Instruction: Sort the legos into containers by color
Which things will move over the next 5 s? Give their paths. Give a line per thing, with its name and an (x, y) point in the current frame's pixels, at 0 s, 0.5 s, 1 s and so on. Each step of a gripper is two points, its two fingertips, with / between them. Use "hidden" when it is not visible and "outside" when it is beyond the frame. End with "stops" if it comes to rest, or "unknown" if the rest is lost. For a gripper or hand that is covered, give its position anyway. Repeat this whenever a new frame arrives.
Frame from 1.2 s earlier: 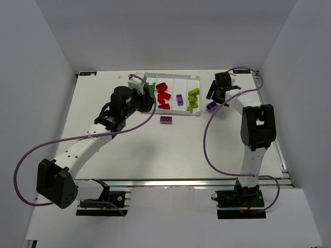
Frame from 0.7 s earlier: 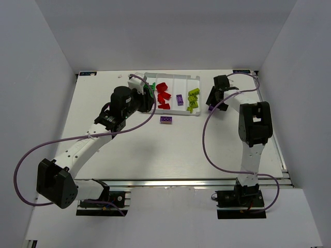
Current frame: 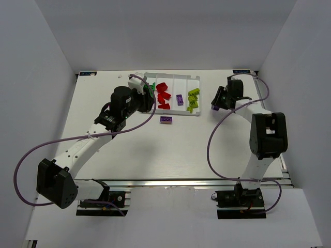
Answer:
small purple lego brick: (216, 107) hidden (179, 97) (179, 97) (179, 97) (179, 97) (179, 97) (179, 97) hidden (179, 97) (179, 97)
robot's left gripper: (148, 97)/(155, 99) (147, 97)/(154, 99) (145, 98)/(155, 101) (144, 98)/(159, 103) (157, 112)/(161, 113) (157, 120)/(170, 122) (159, 119)/(174, 121) (159, 119)/(170, 121) (166, 107)/(177, 110) (178, 83)/(189, 85) (177, 80)/(189, 82)
robot's right gripper: (212, 103)/(217, 105) (177, 87)/(182, 85) (175, 96)/(183, 93) (177, 93)/(189, 87) (188, 100)/(188, 100) (196, 107)/(200, 101) (196, 108)/(199, 102) (197, 108)/(200, 102) (198, 107)/(202, 101) (202, 106)/(206, 100) (205, 106)/(208, 100)

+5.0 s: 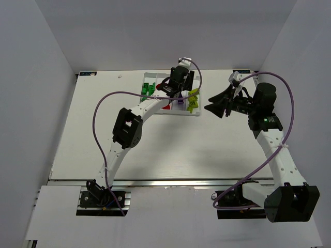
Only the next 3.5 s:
robot's left gripper: (177, 80)/(189, 83) (176, 86)/(187, 89) (176, 86)/(187, 88) (174, 85)/(188, 88) (151, 91)/(168, 97) (148, 100)/(164, 106) (157, 115)/(171, 120) (152, 105)/(166, 110)
robot's right gripper: (204, 106)/(208, 99) (206, 105)/(209, 99) (207, 105)/(211, 99) (207, 106)/(211, 98) (210, 104)/(222, 96) (216, 108)/(230, 103) stops

